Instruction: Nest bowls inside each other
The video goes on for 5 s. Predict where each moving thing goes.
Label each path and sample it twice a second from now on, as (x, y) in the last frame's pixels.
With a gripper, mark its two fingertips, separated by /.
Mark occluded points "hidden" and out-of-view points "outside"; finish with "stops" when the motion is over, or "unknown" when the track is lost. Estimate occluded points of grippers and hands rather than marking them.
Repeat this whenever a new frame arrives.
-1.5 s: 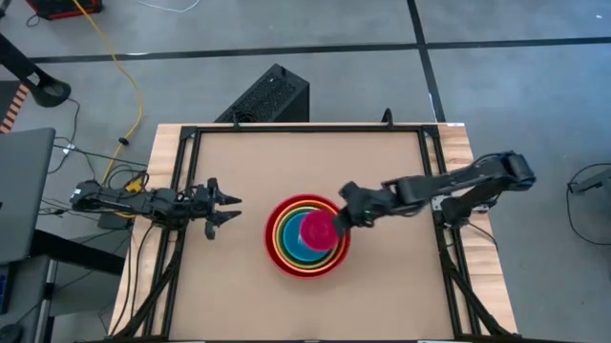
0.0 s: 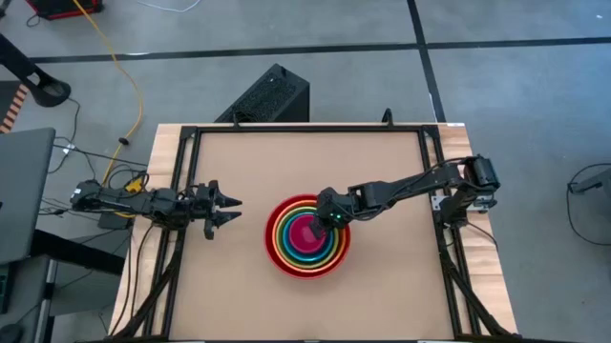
robot's right gripper: (317, 226)/(320, 224) (319, 223)/(324, 220) (329, 221)/(331, 215) (351, 212)/(351, 205) (371, 214)/(371, 211) (379, 219)/(379, 218) (378, 209)/(378, 208) stops

